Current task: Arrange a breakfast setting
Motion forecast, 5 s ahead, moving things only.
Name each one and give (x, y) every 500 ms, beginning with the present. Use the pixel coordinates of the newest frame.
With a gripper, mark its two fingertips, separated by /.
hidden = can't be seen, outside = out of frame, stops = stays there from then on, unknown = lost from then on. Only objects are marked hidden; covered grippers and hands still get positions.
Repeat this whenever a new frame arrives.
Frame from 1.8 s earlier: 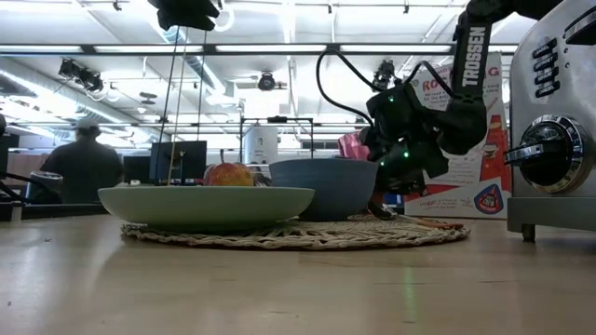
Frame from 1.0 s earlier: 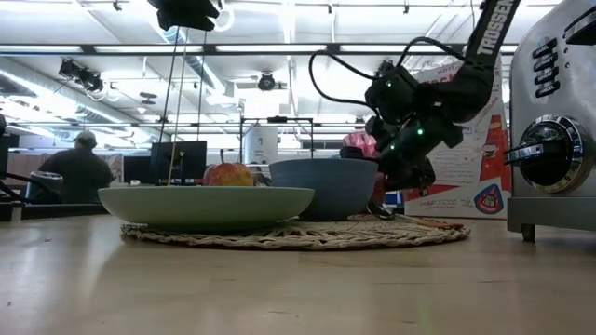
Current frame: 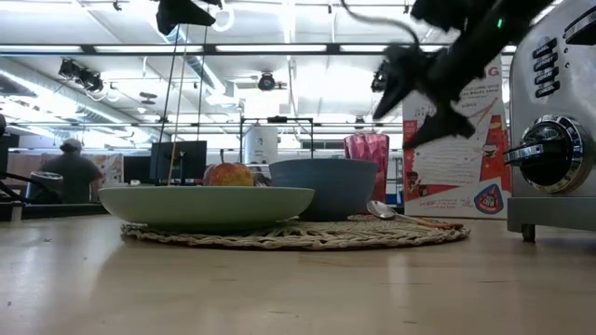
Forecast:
red and white cereal box: (455, 140) (455, 140) (455, 140) (455, 140) (455, 140) (455, 140) (463, 133) (473, 97) (454, 52) (406, 23) (350, 10)
robot's left gripper: (216, 24)/(218, 4) outside outside outside outside outside outside outside outside outside outside
robot's right gripper: (373, 125)/(403, 152) (369, 43)/(373, 73) (368, 26)/(387, 38) (432, 49)/(452, 50) (444, 75)/(461, 79) (446, 89)/(451, 91) (455, 86)/(455, 86) (469, 54)/(469, 54) (452, 9)/(452, 9) outside outside

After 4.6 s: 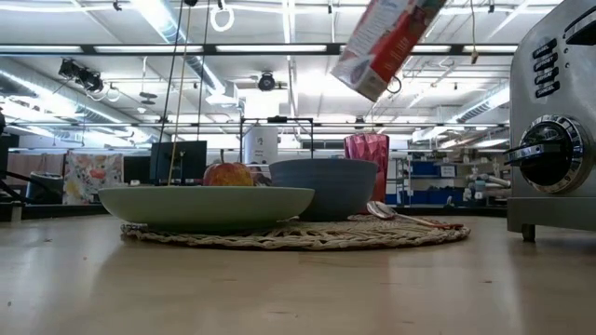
red and white cereal box: (396, 19) (339, 8) (291, 0) (285, 7) (288, 40) (274, 61) (274, 69) (275, 70) (268, 68) (261, 66) (265, 65)

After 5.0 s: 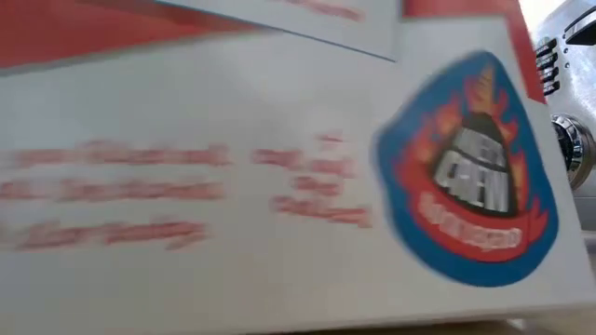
red and white cereal box: (265, 65) (251, 54) (248, 35) (256, 11) (282, 0) (321, 0) hidden hidden hidden hidden hidden
robot's left gripper: outside (6, 7)/outside outside (179, 4)/outside outside outside outside outside outside outside outside

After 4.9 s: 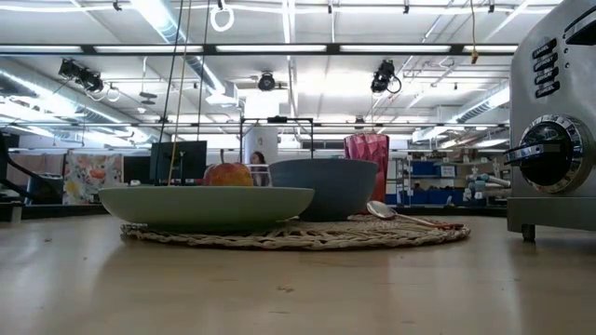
red and white cereal box: hidden hidden hidden hidden (310, 0) (345, 0) (400, 0) (425, 4) (440, 1) (448, 5) (452, 15)
robot's left gripper: outside outside outside outside outside outside outside outside outside outside (277, 25)/(303, 0)
robot's right gripper: outside outside outside outside outside outside outside outside/(500, 6) outside/(513, 8) outside/(532, 1) outside/(546, 6)

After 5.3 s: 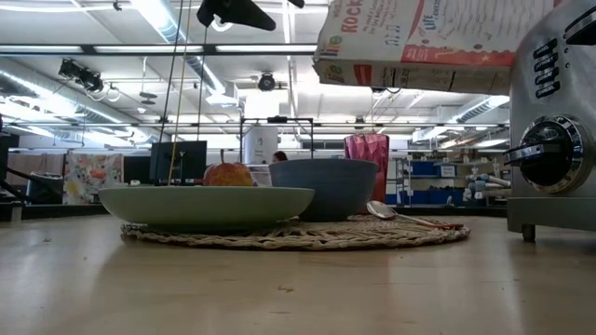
red and white cereal box: (452, 23) (456, 17) (452, 39) (448, 51) (441, 55) (440, 57) (440, 58) (441, 55) (441, 51) (435, 46) (432, 47)
robot's right gripper: outside/(549, 8) outside outside/(545, 5) outside/(539, 11) outside/(526, 0) outside/(520, 6) outside outside outside outside outside

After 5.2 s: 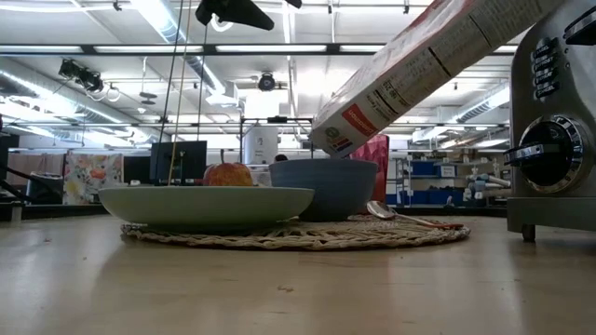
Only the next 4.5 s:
red and white cereal box: (432, 48) (431, 49) (431, 50) (433, 53) (437, 58) (441, 63) (441, 62) (437, 34) hidden hidden
robot's left gripper: (274, 27)/(299, 4) (273, 17)/outside (273, 17)/outside (273, 17)/outside (269, 11)/outside outside outside outside outside outside
robot's right gripper: outside outside outside outside outside outside/(526, 2) outside/(516, 11) outside/(520, 6) outside outside

